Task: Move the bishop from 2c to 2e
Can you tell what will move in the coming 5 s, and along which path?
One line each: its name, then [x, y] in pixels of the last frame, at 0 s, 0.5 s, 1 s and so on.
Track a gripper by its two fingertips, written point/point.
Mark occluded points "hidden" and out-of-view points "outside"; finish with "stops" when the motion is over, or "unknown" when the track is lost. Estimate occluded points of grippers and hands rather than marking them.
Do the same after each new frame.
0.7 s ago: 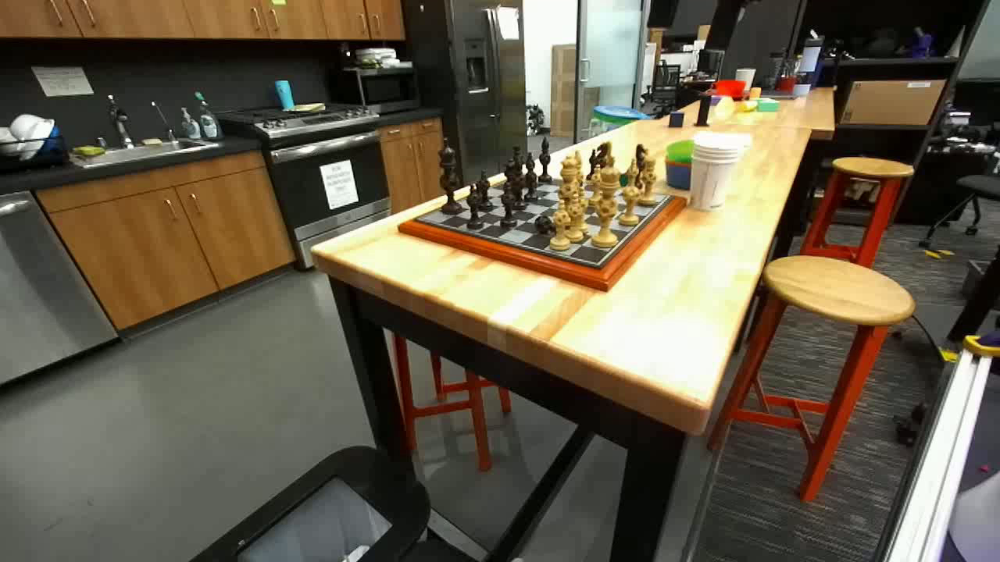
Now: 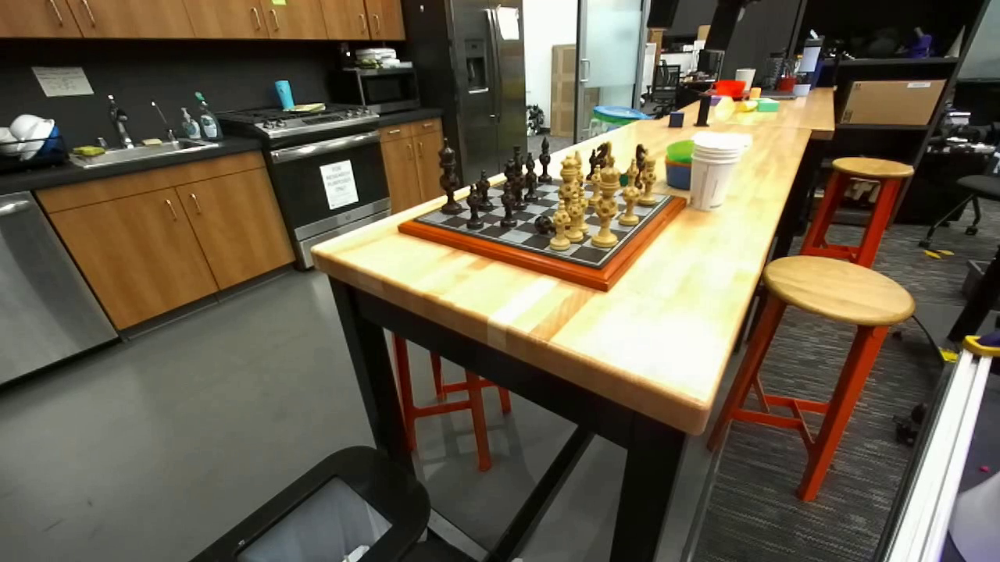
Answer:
robot gripper: [705, 48]/[717, 50] [677, 57]/[688, 59] [648, 66]/[659, 67] [639, 92]/[651, 95] [630, 105]/[643, 108] [630, 115]/[643, 115] [629, 138]/[642, 134] [624, 148]/[636, 143] [624, 157]/[636, 151] [622, 163]/[634, 158] [616, 163]/[627, 158]

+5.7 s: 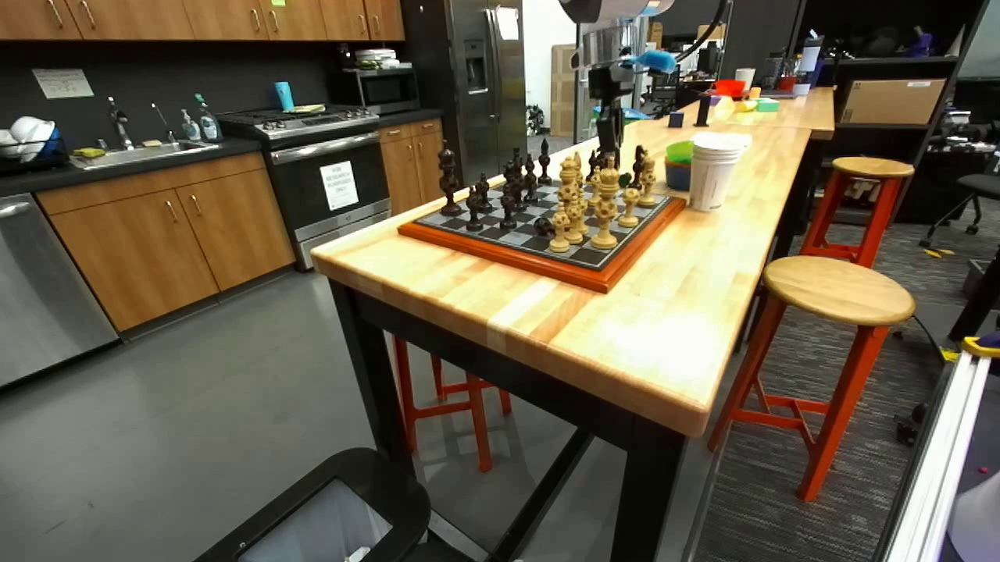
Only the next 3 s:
white chess bishop: [612, 170] [602, 168] [594, 169] stops
robot gripper: [608, 164]/[617, 159] [597, 163]/[605, 158] [589, 164]/[597, 159] [587, 164]/[597, 158] [591, 154]/[602, 148] [595, 145]/[607, 138] [597, 139]/[609, 133]

